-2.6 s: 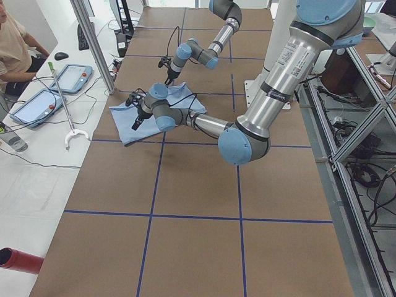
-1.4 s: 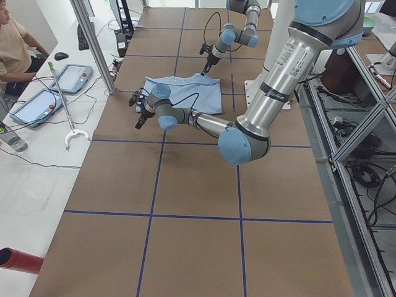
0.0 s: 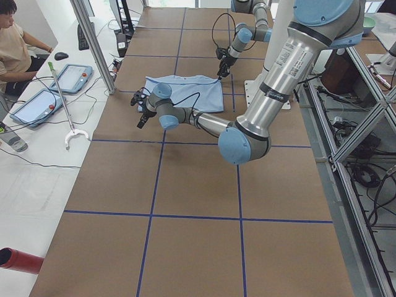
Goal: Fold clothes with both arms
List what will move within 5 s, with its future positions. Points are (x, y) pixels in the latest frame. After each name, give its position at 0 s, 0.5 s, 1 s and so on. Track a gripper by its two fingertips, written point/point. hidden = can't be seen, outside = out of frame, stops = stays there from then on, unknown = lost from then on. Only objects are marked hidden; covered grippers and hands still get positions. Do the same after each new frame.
robot's right gripper: (219, 80)/(218, 75) (218, 79)/(217, 77) (218, 80)/(217, 78) (218, 79)/(218, 79) (217, 76)/(217, 76) (218, 71)/(218, 71) (221, 74)/(221, 71) (216, 73)/(215, 66) (205, 77)/(203, 68) (204, 79)/(202, 69) (200, 75)/(198, 65)

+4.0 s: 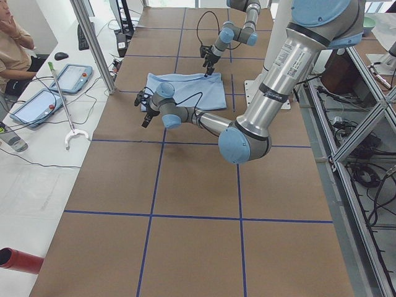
robot's left gripper: (144, 126)/(150, 114) (144, 127)/(150, 115) (144, 127)/(150, 115) (145, 125)/(152, 113) (154, 115)/(159, 102) (189, 105)/(190, 91) (221, 104)/(219, 91) (227, 105)/(224, 97) stops
robot's right gripper: (205, 77)/(204, 68) (204, 79)/(202, 69) (200, 76)/(198, 66) (198, 71)/(196, 61) (194, 68)/(194, 60) (195, 63)/(197, 61) stops

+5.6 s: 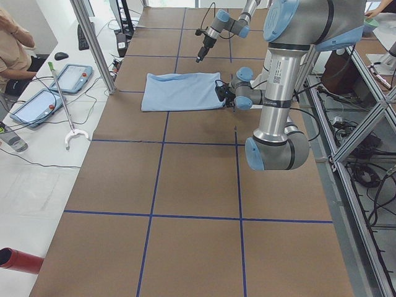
robot's right gripper: (197, 63)/(200, 61) (197, 63)/(200, 61) (197, 64)/(201, 63) (203, 72)/(209, 71) (209, 77)/(216, 75) (214, 80)/(221, 77) (216, 81)/(223, 79) (215, 82)/(221, 79) (213, 81)/(220, 79) (215, 81)/(217, 81) (215, 81)/(215, 81)

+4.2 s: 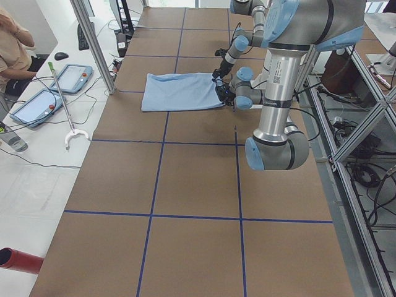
light blue shirt: (184, 92) (184, 92) (184, 92) (187, 92) (195, 92) (203, 92) (202, 93) stops
robot's left gripper: (223, 103)/(223, 102) (223, 103)/(223, 102) (223, 100)/(223, 100) (227, 86)/(227, 85) (234, 73)/(233, 72) (228, 78)/(228, 78) (215, 84)/(215, 83) (206, 89)/(206, 89) (196, 97)/(196, 96) (192, 102)/(192, 101) (190, 102)/(190, 99)
robot's right gripper: (213, 81)/(219, 80) (215, 81)/(216, 81) (214, 81)/(215, 81) (217, 73)/(217, 73) (231, 55)/(231, 55) (227, 59)/(227, 59) (211, 66)/(212, 66) (200, 71)/(201, 71) (196, 76)/(196, 76) (194, 80)/(194, 80) (191, 81)/(193, 80)

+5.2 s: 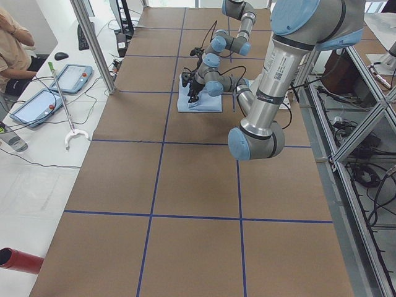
robot's left gripper: (188, 102)/(188, 95) (187, 103)/(187, 91) (187, 103)/(187, 91) (187, 103)/(187, 90) (187, 101)/(187, 88) (188, 102)/(188, 90) (191, 109)/(191, 98) (198, 110)/(198, 99) (190, 113)/(190, 102) (167, 118)/(168, 108) (164, 110)/(165, 99)
robot's right gripper: (190, 80)/(194, 78) (196, 84)/(199, 76) (201, 88)/(201, 79) (197, 88)/(196, 78) (181, 84)/(182, 74) (166, 73)/(169, 64) (164, 71)/(167, 62) stops

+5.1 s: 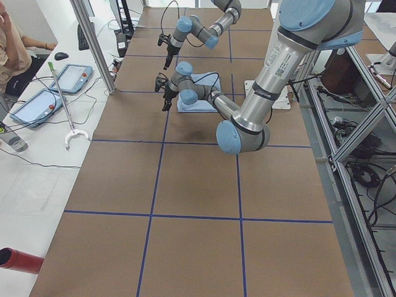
robot's left gripper: (167, 109)/(167, 97) (178, 106)/(178, 100) (180, 107)/(179, 102) (181, 108)/(180, 103) (184, 109)/(183, 104) (184, 108)/(184, 108) (180, 114)/(180, 113) (180, 111)/(180, 104) (180, 109)/(181, 97) stops
robot's right gripper: (165, 70)/(167, 62) (165, 70)/(167, 62) (165, 70)/(167, 62) (165, 70)/(167, 62) (165, 70)/(168, 61) (165, 70)/(168, 61) (165, 70)/(168, 61) (169, 74)/(172, 66) (178, 83)/(181, 77) (182, 86)/(184, 82) (183, 86)/(184, 83)

